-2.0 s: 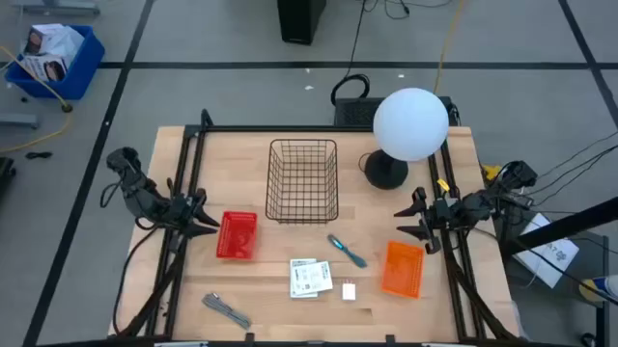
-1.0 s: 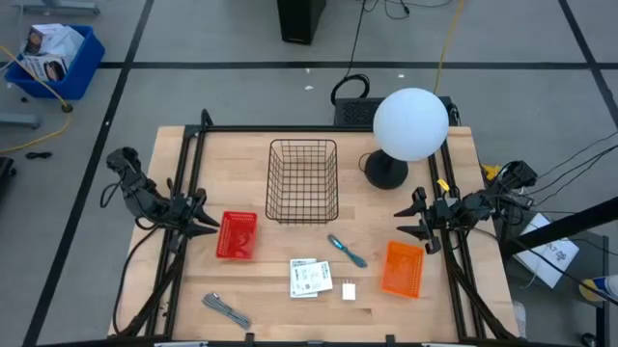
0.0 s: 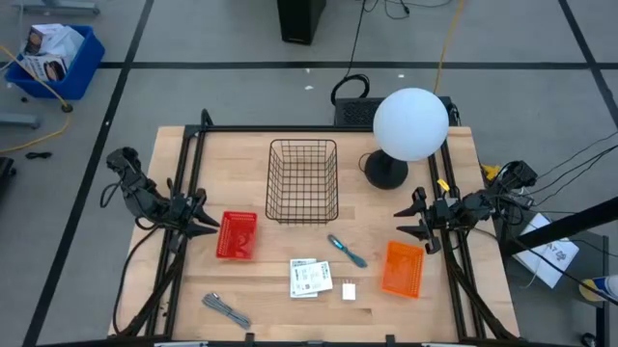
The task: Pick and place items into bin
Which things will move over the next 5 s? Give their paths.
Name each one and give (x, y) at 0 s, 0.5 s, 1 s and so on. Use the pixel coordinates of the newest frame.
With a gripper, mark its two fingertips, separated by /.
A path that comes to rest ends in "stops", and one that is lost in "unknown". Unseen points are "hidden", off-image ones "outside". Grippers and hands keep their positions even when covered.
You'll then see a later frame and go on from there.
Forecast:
white charger plug: (349, 291) (349, 291) (349, 291) (349, 291) (349, 291) (349, 291) (349, 291) (349, 291) (347, 291) (343, 292) (327, 277)
robot's right gripper: (396, 229)/(393, 217) (398, 226)/(395, 215) (393, 229)/(390, 220) (358, 301)/(353, 282) (349, 303)/(346, 277) (351, 305)/(348, 281) (350, 303)/(347, 280) (350, 302)/(348, 282) (350, 300)/(349, 285) (345, 299)/(344, 284) (328, 291)/(327, 276)

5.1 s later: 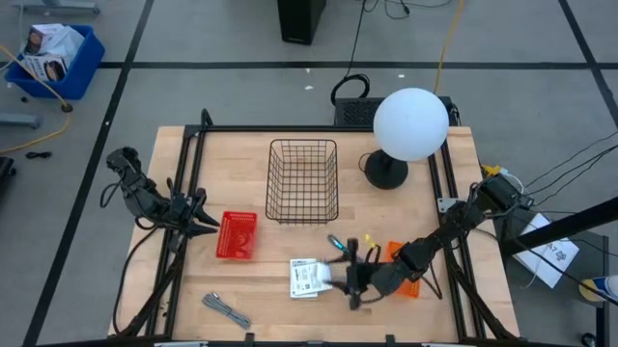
white charger plug: (323, 272) (310, 225) (293, 193) (289, 181) (292, 180) (294, 181) stops
robot's right gripper: (323, 280)/(323, 264) (309, 233)/(316, 217) (287, 201)/(295, 187) (293, 174)/(299, 162) (293, 184)/(299, 173) (298, 186)/(305, 177) (295, 189)/(301, 179) (294, 189)/(301, 178) (292, 189)/(301, 173) (297, 218)/(301, 196) (334, 299)/(326, 274)

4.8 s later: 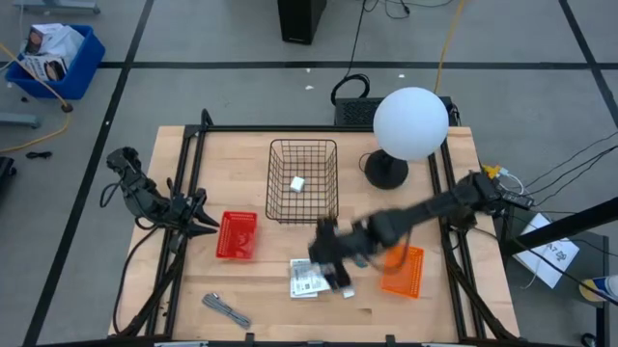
robot's right gripper: (317, 273)/(313, 247) (349, 311)/(340, 287) (349, 304)/(341, 281) (348, 300)/(341, 277) (347, 299)/(341, 276) (348, 294)/(345, 278) (348, 296)/(344, 277) (343, 303)/(338, 279) (345, 306)/(340, 285) (351, 309)/(345, 289) (353, 307)/(347, 290)

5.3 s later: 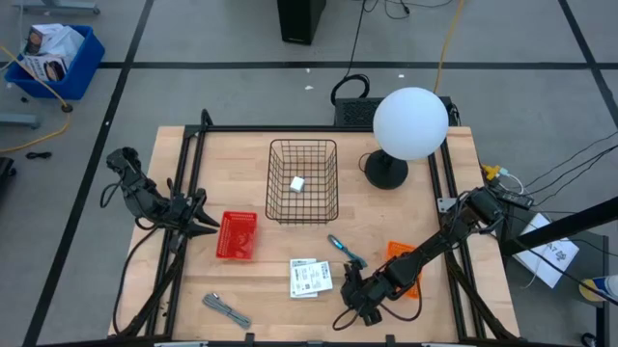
white charger plug: hidden hidden hidden hidden hidden (351, 280) (350, 280) (340, 276) (315, 245) (299, 205) (299, 198)
robot's right gripper: (353, 305)/(347, 288) (345, 295)/(340, 278) (351, 289)/(348, 273) (354, 290)/(349, 267) (355, 287)/(352, 265) (351, 289)/(349, 268) (350, 285)/(349, 271) (344, 287)/(342, 273) (311, 256)/(312, 242) (291, 195)/(296, 182) (295, 184)/(301, 174)

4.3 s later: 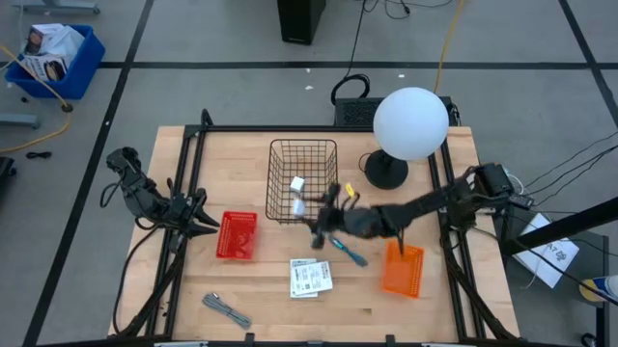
white charger plug: (298, 207) (299, 201) (300, 194) (300, 196) (293, 201) stops
robot's left gripper: (219, 226)/(216, 231) (219, 226)/(216, 231) (218, 226)/(216, 230) (218, 226)/(216, 230) (218, 226)/(216, 230) (218, 225)/(215, 230) (216, 207)/(214, 211) (224, 204)/(222, 208) (227, 208)/(226, 212) stops
robot's right gripper: (295, 213)/(300, 199) (296, 180)/(302, 169) (296, 191)/(301, 182) (296, 204)/(301, 193) (291, 208)/(296, 193) (294, 248)/(292, 230) (325, 320)/(321, 301) (325, 310)/(330, 299) (329, 285)/(336, 280) (331, 277)/(340, 274) (330, 278)/(340, 274)

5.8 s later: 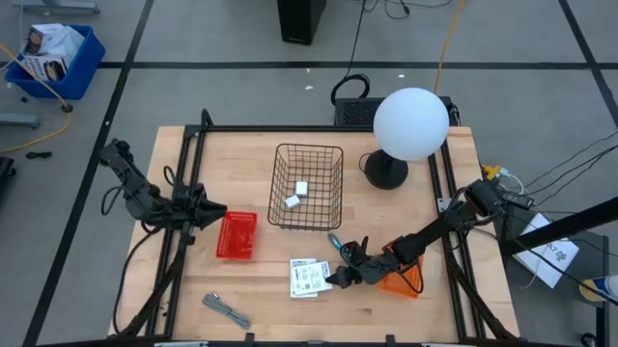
robot's left gripper: (227, 208)/(226, 212) (227, 208)/(226, 212) (227, 208)/(226, 212) (237, 216)/(236, 221) (250, 245)/(250, 246) (266, 274)/(266, 274) (285, 288)/(285, 288) (290, 289)/(290, 289) stops

